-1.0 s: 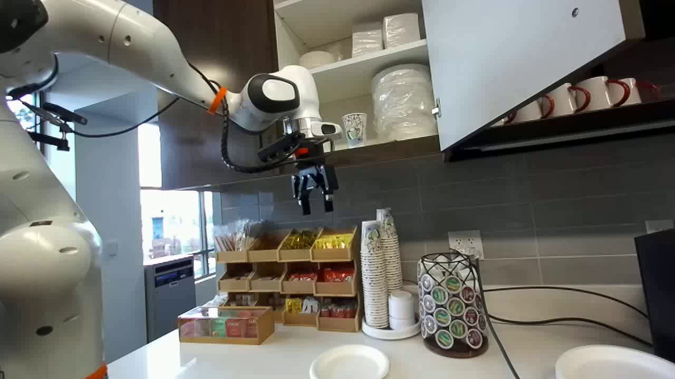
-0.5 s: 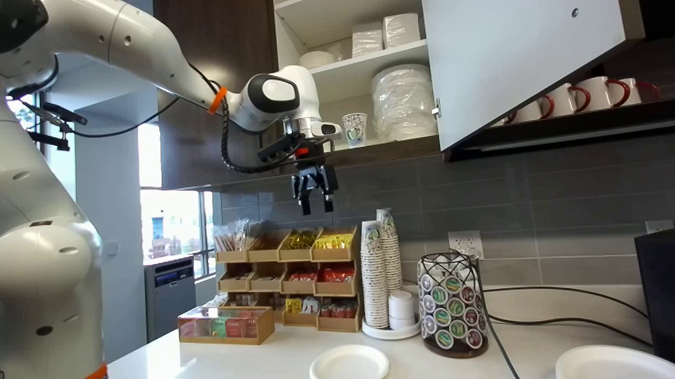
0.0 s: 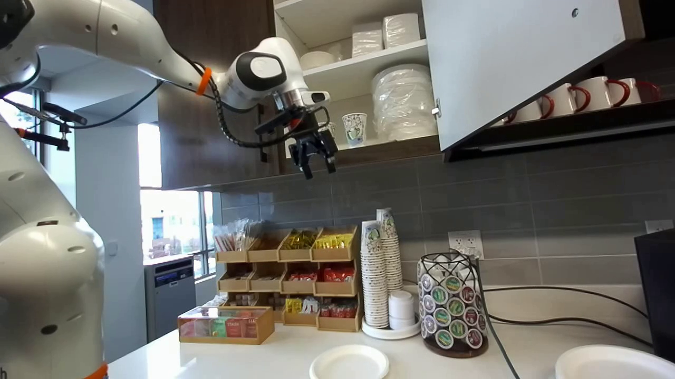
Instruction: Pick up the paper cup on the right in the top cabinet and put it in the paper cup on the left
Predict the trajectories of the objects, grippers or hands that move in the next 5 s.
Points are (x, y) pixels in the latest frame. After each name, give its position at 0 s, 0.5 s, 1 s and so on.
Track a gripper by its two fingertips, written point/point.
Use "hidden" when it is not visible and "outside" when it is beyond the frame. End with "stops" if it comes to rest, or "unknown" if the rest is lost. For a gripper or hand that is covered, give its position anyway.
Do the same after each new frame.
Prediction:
patterned paper cup: (355, 130) (355, 130) (355, 130) (355, 130) (355, 130) (355, 130) (355, 130) (355, 130) (355, 129) (355, 123) (352, 112)
gripper: (333, 172)/(311, 178) (323, 134)/(302, 144) (323, 134)/(302, 144) (327, 120)/(307, 130) (337, 108)/(320, 118) (351, 100)/(336, 107) (365, 103)/(350, 109) (371, 110)/(359, 116) (368, 117)/(363, 119) (363, 104)/(363, 104) (361, 92)/(360, 93)

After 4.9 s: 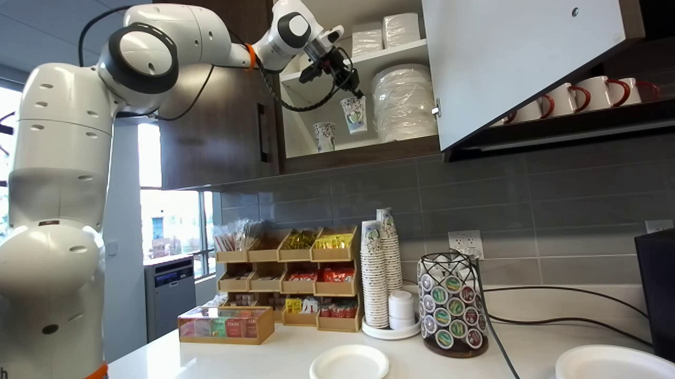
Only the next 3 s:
patterned paper cup: (354, 115) (335, 97) (323, 97) (317, 106) (319, 110) (323, 120) (326, 135)
gripper: (362, 96)/(361, 96) (344, 74)/(344, 74) (327, 81)/(327, 81) (327, 93)/(326, 93) (328, 97)/(327, 97) (332, 97)/(327, 98) (335, 96)/(321, 98)

